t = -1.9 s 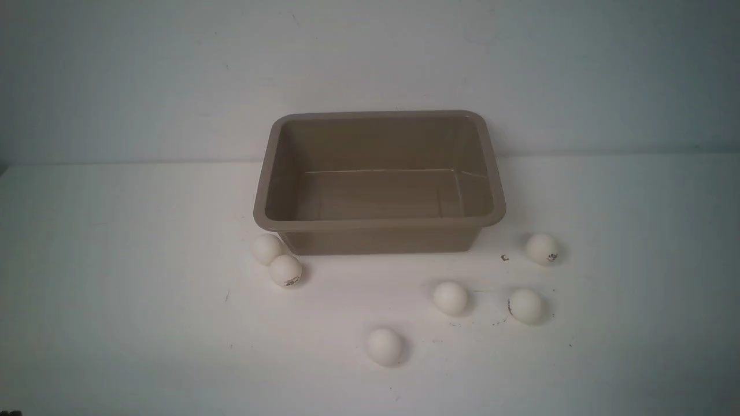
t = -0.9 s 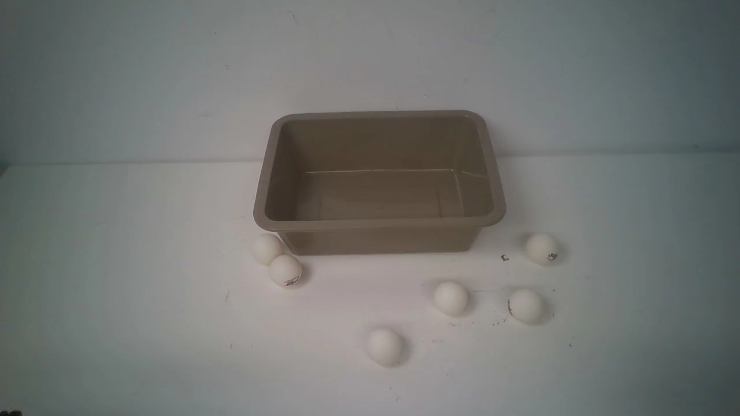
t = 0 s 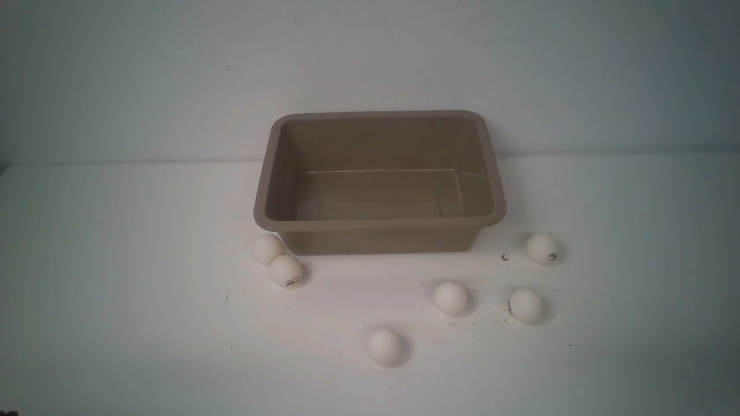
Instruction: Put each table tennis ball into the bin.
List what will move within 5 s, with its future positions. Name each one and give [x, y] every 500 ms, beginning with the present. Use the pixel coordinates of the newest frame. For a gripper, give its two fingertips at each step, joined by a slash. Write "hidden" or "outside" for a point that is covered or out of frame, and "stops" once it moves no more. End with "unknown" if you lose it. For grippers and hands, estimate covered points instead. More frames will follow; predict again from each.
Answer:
robot's left gripper: outside outside [57, 378]/[57, 378] [47, 364]/[47, 364] [76, 273]/[77, 273] [132, 217]/[135, 219] [161, 198]/[178, 202] [226, 222]/[250, 229] [247, 233]/[270, 241] [249, 244]/[274, 251] [256, 246]/[282, 252]
robot's right gripper: outside outside outside outside [701, 145]/[701, 144] [653, 155]/[654, 155] [640, 194]/[640, 194] [635, 196]/[635, 196] stops

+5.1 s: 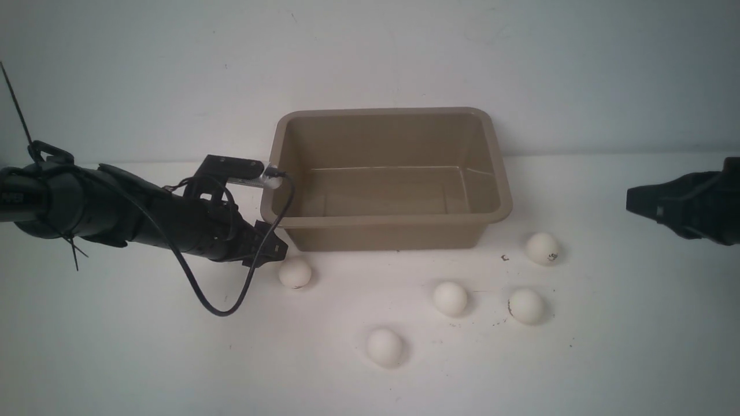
white table tennis ball: hidden hidden hidden hidden [346, 200] [357, 201] [368, 202] [374, 205] [380, 209] stops
white table tennis ball: [295, 273] [297, 274] [298, 275] [298, 275] [298, 275] [298, 275] [298, 275] hidden hidden hidden [346, 205]
robot's left gripper: [258, 246]/[283, 252] [217, 222]/[240, 223] [327, 146]/[350, 156] [320, 149]/[353, 161] [198, 193]/[232, 211] [245, 251]/[277, 262] [275, 274]/[304, 284] [288, 280]/[315, 287] [314, 188]/[338, 198] [326, 161]/[347, 174] [320, 157]/[351, 176]
robot's right gripper: [633, 197]/[634, 197] [633, 197]/[634, 197] [631, 198]/[631, 198] [621, 201]/[621, 201] [621, 201]/[622, 201] [621, 201]/[622, 201] [621, 201]/[622, 201] [621, 201]/[622, 201] [623, 200]/[624, 200] [620, 201]/[621, 201] [613, 204]/[614, 204]

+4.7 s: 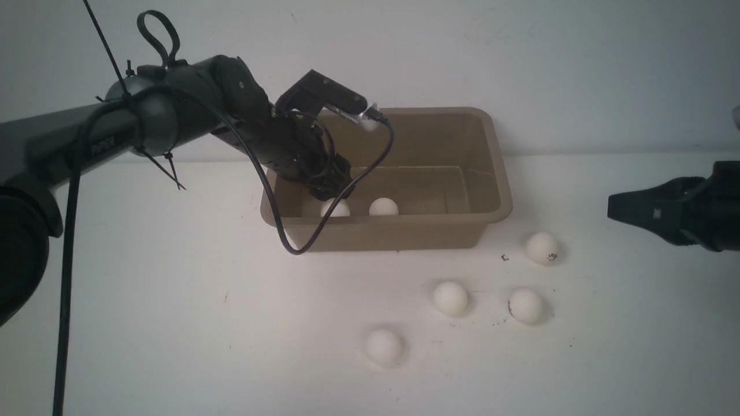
white table tennis ball: [334, 211] [356, 200] [379, 189] [405, 186] [429, 185] [430, 184] [418, 186] [406, 187] [396, 188] stops
robot's left gripper: [323, 172]/[350, 190] [282, 89]/[313, 107] outside/[198, 11] [84, 130]/[128, 168] [13, 135]/[65, 183] outside outside outside outside outside outside
robot's right gripper: [613, 204]/[614, 203] [624, 200]/[626, 199] [615, 156]/[618, 155] outside [684, 149]/[688, 148] [573, 217]/[597, 210] [541, 243]/[577, 232] [526, 256]/[561, 245] [557, 188]/[586, 179] [435, 150]/[461, 137] [439, 158]/[474, 141]

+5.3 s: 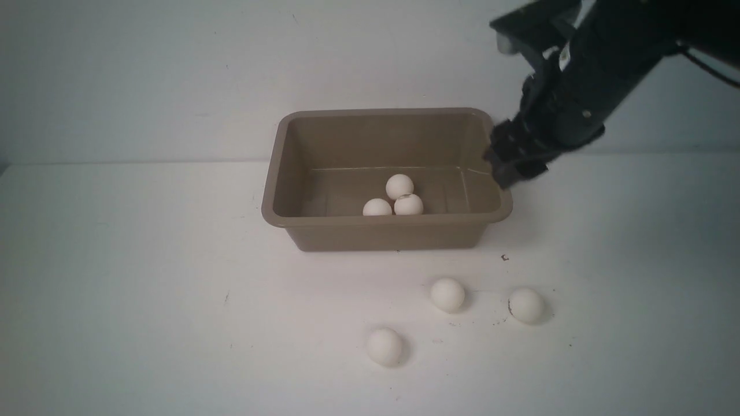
white table tennis ball: [377, 213] [373, 215] [372, 215] [372, 215] [372, 215] [372, 215] [370, 214] [366, 212] [363, 212] stops
white table tennis ball: [408, 208] [396, 203] stops
white table tennis ball: [526, 306] [526, 306] [526, 306] hidden hidden hidden hidden [392, 224] [389, 224] stops
robot's right gripper: [501, 178]/[534, 158] [527, 301]/[558, 282] [509, 309]/[538, 290] [512, 315]/[538, 296] [517, 263]/[543, 245] [446, 169]/[471, 155] [446, 184]/[474, 168] [469, 250]/[495, 236] [438, 298]/[463, 283] [442, 306]/[467, 291] [435, 307]/[460, 292]

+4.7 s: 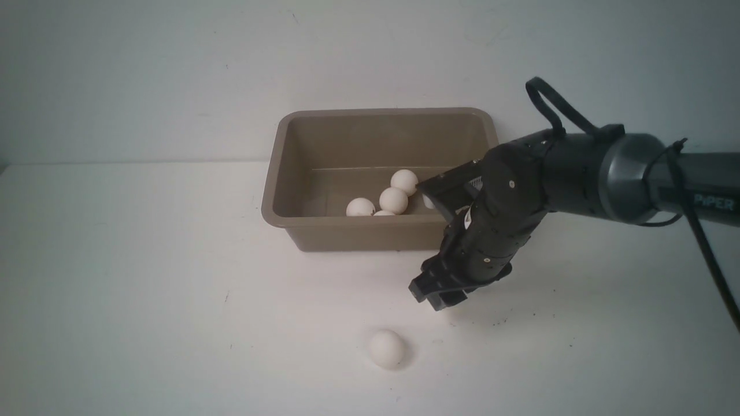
white table tennis ball: [360, 211] [360, 211] [358, 208] [361, 187] [361, 179] [362, 174] hidden [357, 174] stops
white table tennis ball: [405, 183] [405, 183] [400, 179] [392, 168] hidden hidden hidden hidden [414, 172] [416, 172] [420, 172]
white table tennis ball: [394, 201] [394, 201] [390, 196] [405, 184] hidden hidden hidden [400, 183] [392, 187] [382, 193] [376, 196]
white table tennis ball: [384, 224] [384, 224] hidden [365, 229] hidden hidden [359, 229] [357, 230] stops
white table tennis ball: [447, 295] hidden [397, 260] [372, 274] [344, 288] [316, 301] [287, 311] [254, 321] [221, 330] [188, 336] [154, 340]
robot's left gripper: outside outside outside outside outside outside outside outside outside [9, 314]/[54, 341] outside/[41, 306]
robot's right gripper: [437, 301]/[462, 286] [425, 301]/[450, 287] [418, 280]/[432, 272] [391, 308]/[415, 294] [367, 312]/[392, 297] [299, 301]/[326, 281] [273, 295]/[299, 274] [246, 307]/[272, 284] [339, 45]/[342, 41] outside outside

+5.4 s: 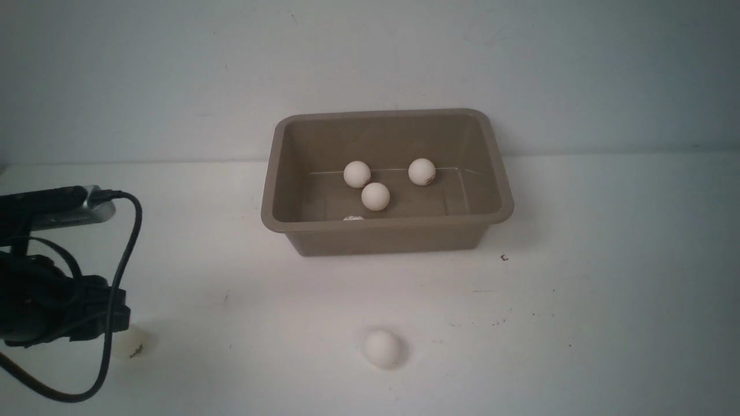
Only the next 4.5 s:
white table tennis ball: [128, 342] [88, 343] [50, 342] [22, 339] [10, 336] [7, 337] hidden hidden hidden [351, 192]
robot's left gripper: [84, 320]/[119, 317] [90, 325]/[130, 323] [24, 319]/[69, 316] outside/[14, 321] outside/[30, 317] outside/[26, 334] [138, 192]/[168, 192] [307, 169]/[331, 173] [310, 156]/[344, 169] [301, 197]/[329, 220]

